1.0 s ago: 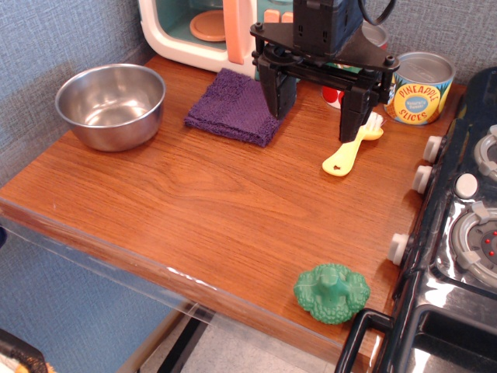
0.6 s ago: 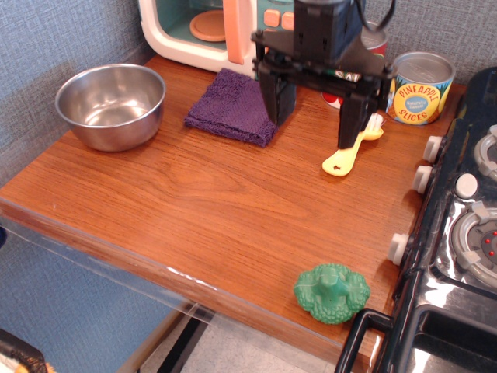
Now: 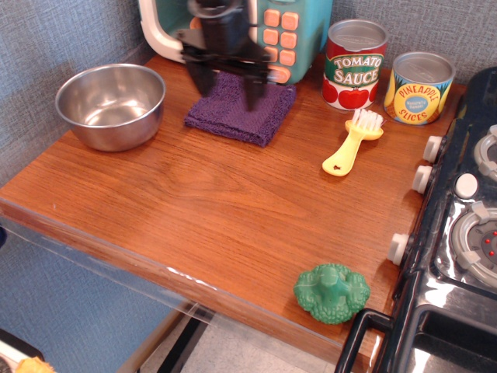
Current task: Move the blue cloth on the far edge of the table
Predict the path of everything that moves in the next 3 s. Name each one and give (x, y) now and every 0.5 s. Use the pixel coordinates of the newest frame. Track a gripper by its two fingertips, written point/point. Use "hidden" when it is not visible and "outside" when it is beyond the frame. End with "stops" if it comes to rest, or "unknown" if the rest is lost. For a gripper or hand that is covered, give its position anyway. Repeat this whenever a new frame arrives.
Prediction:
purple cloth: (241, 107) (245, 112) (264, 133) (283, 154) (283, 173) (278, 191) (273, 210)
yellow brush: (354, 142) (355, 142) (357, 143) (360, 144) (362, 145) (364, 146) (366, 146)
black gripper: (206, 94)/(251, 110) (202, 89)/(240, 100) (225, 111)/(264, 124) (248, 132)/(287, 149) (236, 143)/(280, 162) (215, 150)/(264, 172) (194, 157)/(248, 182)

